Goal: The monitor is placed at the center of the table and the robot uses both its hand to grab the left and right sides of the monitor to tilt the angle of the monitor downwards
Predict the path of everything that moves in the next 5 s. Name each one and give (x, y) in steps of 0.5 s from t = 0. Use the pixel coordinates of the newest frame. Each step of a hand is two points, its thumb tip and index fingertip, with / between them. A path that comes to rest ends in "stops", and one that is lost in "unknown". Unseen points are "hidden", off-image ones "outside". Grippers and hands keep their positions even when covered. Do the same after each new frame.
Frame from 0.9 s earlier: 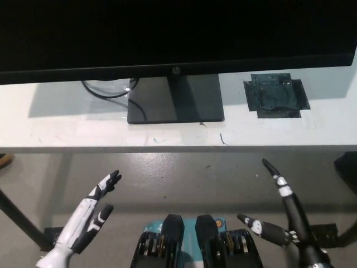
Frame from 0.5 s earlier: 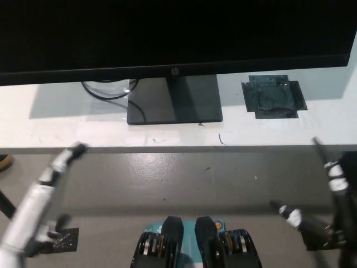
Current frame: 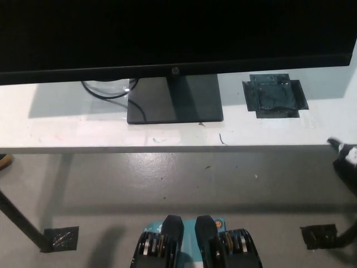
black HP monitor: (177, 44) (177, 44) (177, 44) (177, 44) (177, 44) (177, 43) (175, 43) (172, 43) (171, 41) (171, 39) (173, 38)
left robot hand: outside outside outside outside outside outside (13, 54)/(0, 27) (17, 69)/(0, 40) (18, 68)/(1, 44) (22, 67)/(2, 46) (24, 66)/(1, 44)
right robot hand: (329, 140)/(356, 95) (349, 90)/(356, 55) (346, 55)/(356, 25) (339, 33)/(356, 7) (335, 29)/(356, 4) (336, 34)/(356, 8) (336, 40)/(356, 15) (337, 47)/(356, 23) (336, 52)/(353, 25) (334, 47)/(352, 17) (336, 43)/(353, 12)

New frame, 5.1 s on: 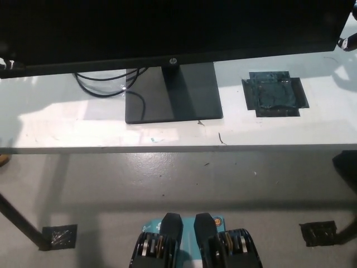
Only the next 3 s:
left robot hand: (24, 66)/(1, 44) (18, 61)/(2, 37) (17, 62)/(0, 41) (30, 105)/(2, 93) (34, 179)/(22, 146) (80, 209)/(81, 163) (117, 201)/(123, 164)
right robot hand: (337, 42)/(353, 11) (348, 37)/(356, 10) (350, 43)/(356, 16) (328, 89)/(348, 49) (309, 162)/(322, 106) (265, 210)/(286, 143) (229, 212)/(262, 150)

